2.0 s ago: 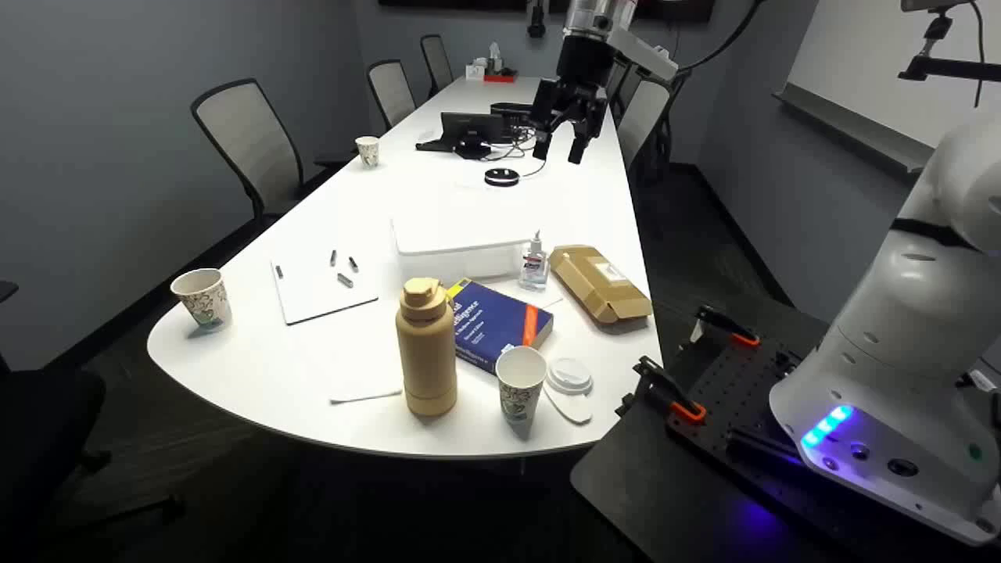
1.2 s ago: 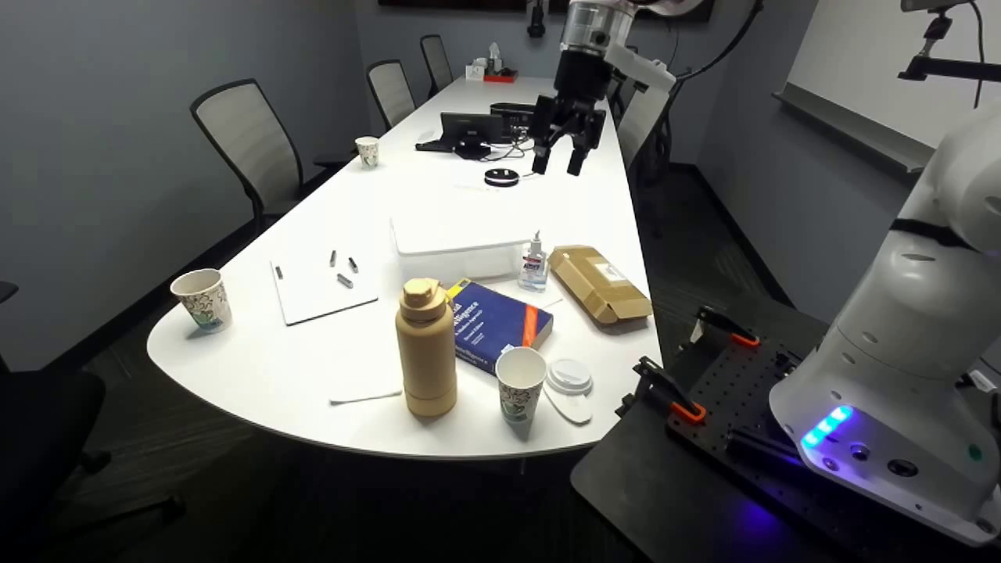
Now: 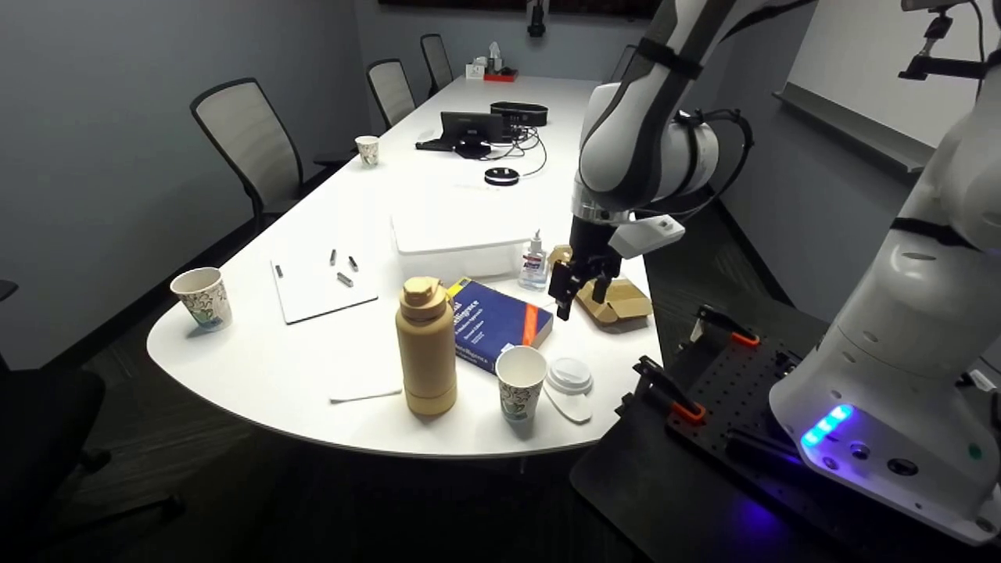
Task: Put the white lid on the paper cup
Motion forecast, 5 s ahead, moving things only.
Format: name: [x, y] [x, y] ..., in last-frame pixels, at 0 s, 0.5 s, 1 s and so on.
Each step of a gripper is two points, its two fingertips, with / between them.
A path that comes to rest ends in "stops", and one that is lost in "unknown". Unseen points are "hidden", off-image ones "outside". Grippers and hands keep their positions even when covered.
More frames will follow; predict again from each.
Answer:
gripper: [596, 301]/[565, 317] [601, 344]/[572, 363] [600, 358]/[577, 380] [589, 363]/[569, 386] [587, 364]/[569, 390] [578, 367]/[561, 395] [575, 370]/[558, 396] [572, 376]/[560, 394] [568, 384]/[567, 386] [571, 380]/[568, 386] [582, 362]/[569, 384]

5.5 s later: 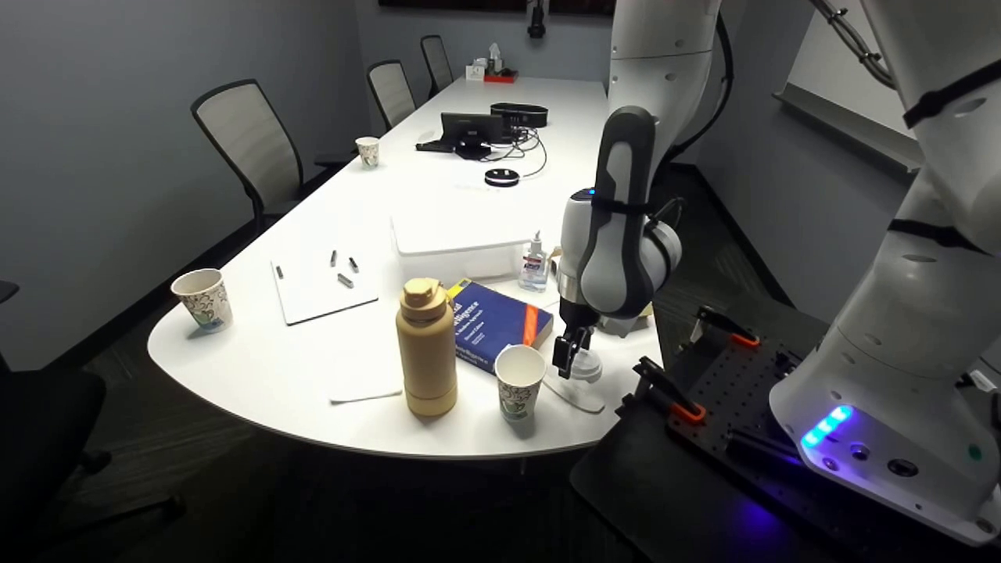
white plastic lid: [580, 366] [580, 366] [580, 366] [580, 366] [579, 366] [579, 366] [578, 364] [571, 351] [564, 329] [558, 328] [553, 335]
gripper: [583, 346]/[566, 373] [581, 346]/[561, 374] [584, 349]/[563, 378] [585, 354]/[566, 382] [579, 362]/[569, 377] [574, 369]/[573, 370] [573, 367]/[573, 368] [567, 351]/[566, 352] [556, 328]/[554, 329] [552, 324]/[551, 325] [544, 331]/[542, 332]

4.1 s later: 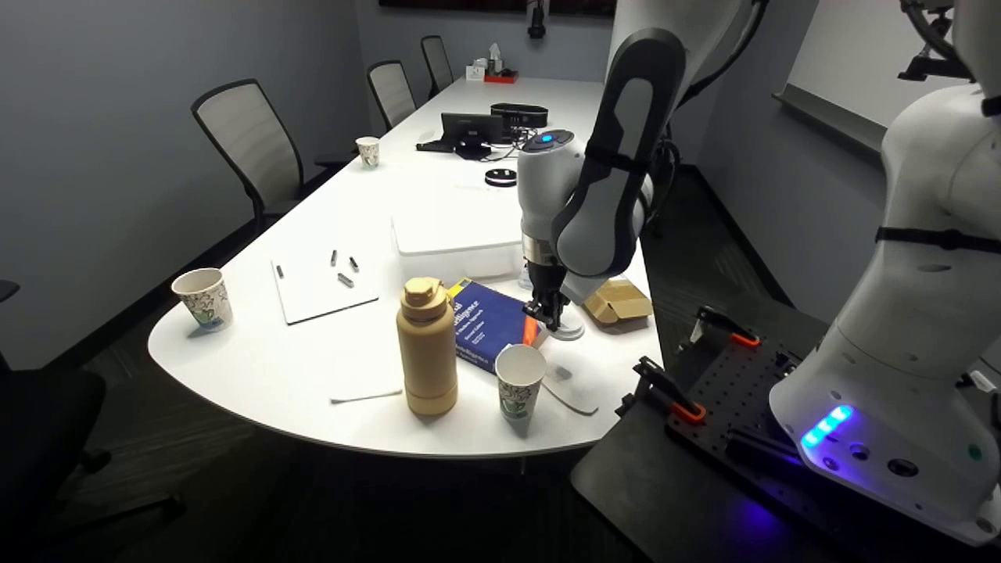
white plastic lid: [561, 324] [557, 330] [552, 336] [548, 352] [541, 357] [529, 358] [519, 359] stops
gripper: [554, 325]/[552, 326] [551, 323]/[550, 325] [541, 338]/[540, 340] [537, 357]/[536, 359] [531, 358]/[530, 359] [519, 363]/[518, 365] [510, 365]/[508, 367] stops

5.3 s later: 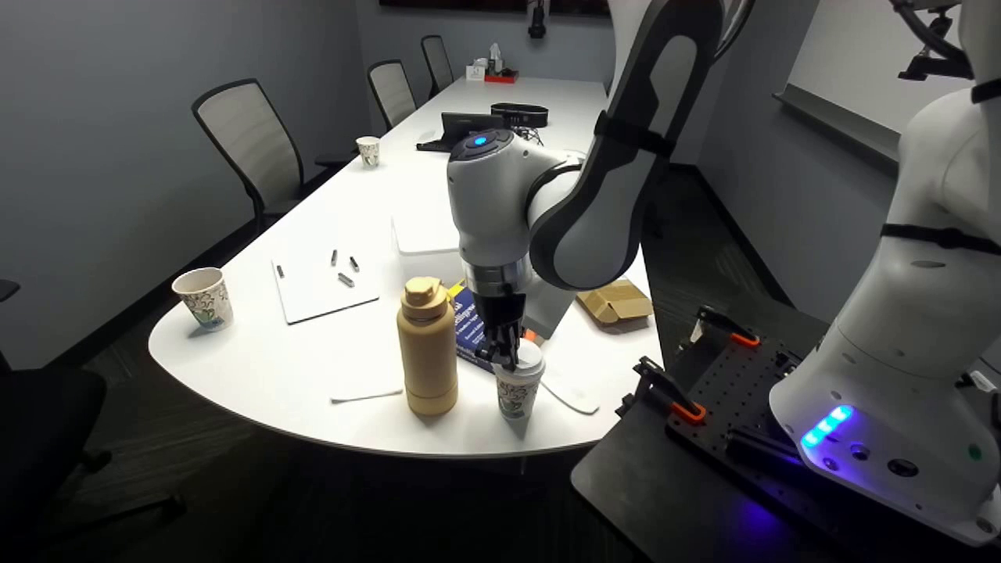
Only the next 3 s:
gripper: [510, 364]/[509, 366] [513, 367]/[512, 368] [514, 365]/[509, 374] [521, 351]/[501, 383] [523, 343]/[498, 382] [525, 322]/[494, 355] [532, 303]/[497, 329]

